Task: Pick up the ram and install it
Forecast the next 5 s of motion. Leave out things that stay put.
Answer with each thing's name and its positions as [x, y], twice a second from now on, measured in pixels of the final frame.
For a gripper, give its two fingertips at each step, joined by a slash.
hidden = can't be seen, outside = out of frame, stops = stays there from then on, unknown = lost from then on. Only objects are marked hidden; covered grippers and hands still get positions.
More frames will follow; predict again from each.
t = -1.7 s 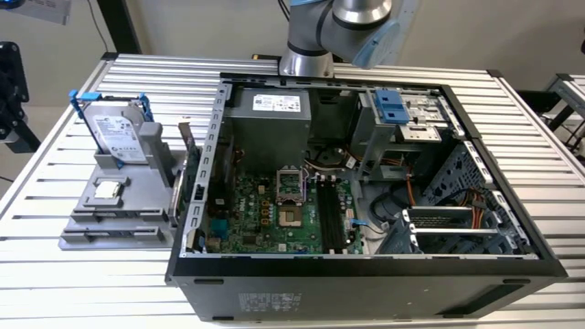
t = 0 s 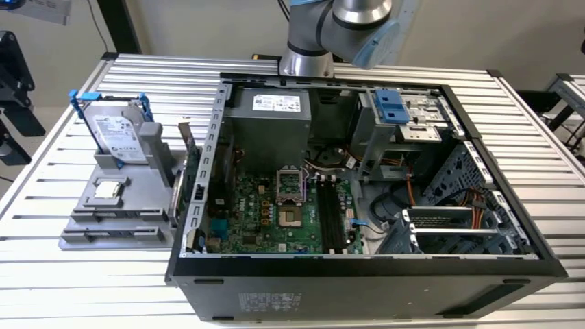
gripper: [36, 113]/[6, 172] [39, 115]/[7, 173] [43, 117]/[9, 175] [48, 116]/[14, 174] [53, 117]/[20, 173] [57, 119]/[25, 174] [60, 121]/[28, 176] [61, 122]/[30, 177] [61, 122]/[30, 178] [63, 125]/[32, 180] [65, 129]/[35, 184]

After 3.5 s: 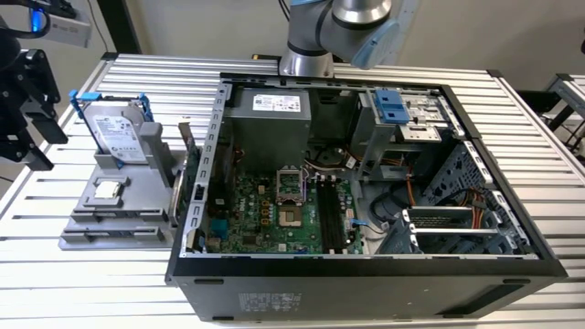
gripper: [61, 122]/[30, 177] [61, 122]/[30, 178] [63, 125]/[32, 180] [65, 129]/[35, 184] [67, 132]/[37, 187] [69, 135]/[40, 190] [71, 138]/[42, 193] [72, 140]/[44, 194] [73, 143]/[46, 197] [75, 146]/[48, 200] [77, 149]/[50, 203]

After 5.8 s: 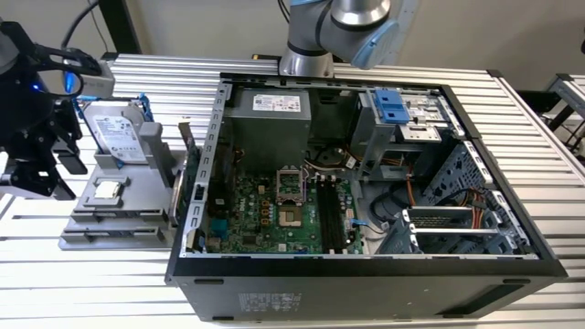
gripper: [80, 155]/[55, 208] [82, 157]/[57, 211] [84, 162]/[60, 214] [86, 165]/[62, 218] [88, 169]/[65, 221] [91, 174]/[69, 225] [93, 179]/[71, 230] [95, 183]/[74, 235] [97, 188]/[76, 239] [98, 193]/[78, 244] [100, 197]/[81, 248]

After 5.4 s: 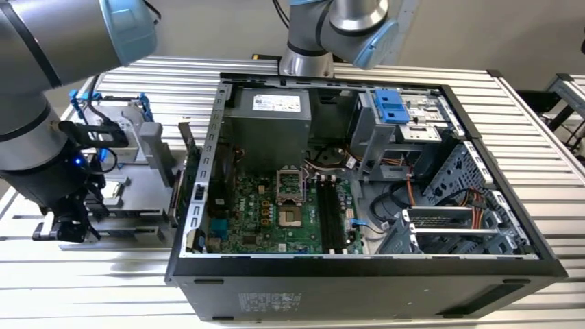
gripper: [102, 199]/[83, 250] [104, 202]/[86, 253] [106, 205]/[88, 255] [108, 207]/[89, 257] [108, 207]/[90, 257] [107, 206]/[89, 256] [107, 206]/[89, 256] [101, 234]/[101, 234] [101, 234]/[101, 234] [100, 233]/[100, 233] [98, 230]/[98, 230]

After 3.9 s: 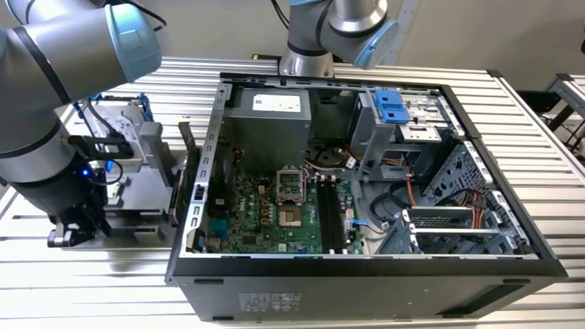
gray RAM stick: [111, 234] [109, 231] [107, 228] [105, 225] [102, 222] [101, 220] [99, 217] [97, 213] [95, 209] [93, 206] [91, 203]
gripper: [101, 234]/[101, 234] [101, 233]/[101, 233] [98, 230]/[98, 230] [95, 226]/[95, 226] [92, 222]/[92, 222] [91, 220]/[91, 220] [88, 217]/[88, 217] [85, 213]/[85, 213] [82, 209]/[82, 209] [79, 206]/[79, 206] [77, 203]/[77, 203]

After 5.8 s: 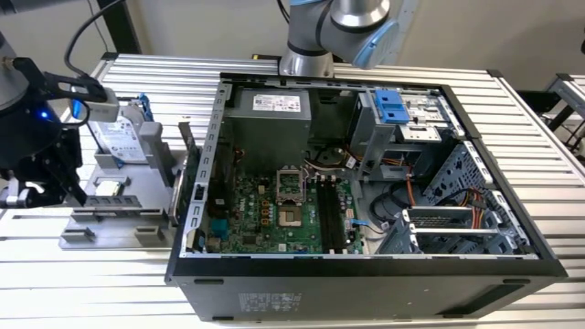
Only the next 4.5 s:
gray RAM stick: [90, 201] [90, 200] [90, 200] [90, 199] [88, 197] [87, 196] [87, 195] [85, 193] [83, 190] [80, 186]
gripper: [76, 202]/[76, 202] [76, 201]/[76, 201] [76, 201]/[76, 201] [76, 200]/[76, 200] [74, 198]/[74, 198] [73, 197]/[73, 197] [72, 195]/[72, 195] [71, 194]/[71, 194] [68, 190]/[68, 190] [66, 187]/[66, 187]

